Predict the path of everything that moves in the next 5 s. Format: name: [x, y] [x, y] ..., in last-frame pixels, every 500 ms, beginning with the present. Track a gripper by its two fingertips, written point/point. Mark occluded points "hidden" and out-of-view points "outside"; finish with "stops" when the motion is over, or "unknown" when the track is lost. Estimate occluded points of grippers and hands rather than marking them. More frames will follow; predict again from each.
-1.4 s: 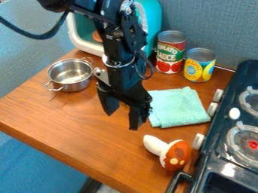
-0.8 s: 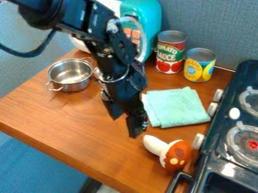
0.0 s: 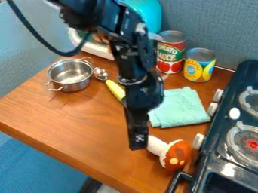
plush mushroom with orange-brown cap: [169, 152] [171, 148] [173, 144] [174, 143] [173, 144] [138, 121] [99, 98] [67, 90] [47, 90] [46, 98] [45, 104]
black robot gripper: [135, 131]/[138, 149] [144, 133]/[146, 151] [152, 135]/[155, 154] [154, 139]/[156, 155] [152, 143]/[154, 155] [116, 129]/[122, 137] [81, 116]/[92, 118] [56, 114]/[70, 112] [39, 112]/[52, 108] [42, 122]/[57, 114] [42, 131]/[61, 116]

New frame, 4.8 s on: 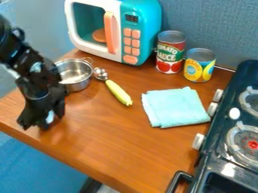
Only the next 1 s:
black robot gripper: [44, 129]/[60, 118] [46, 133]/[70, 115] [75, 134]/[104, 123]

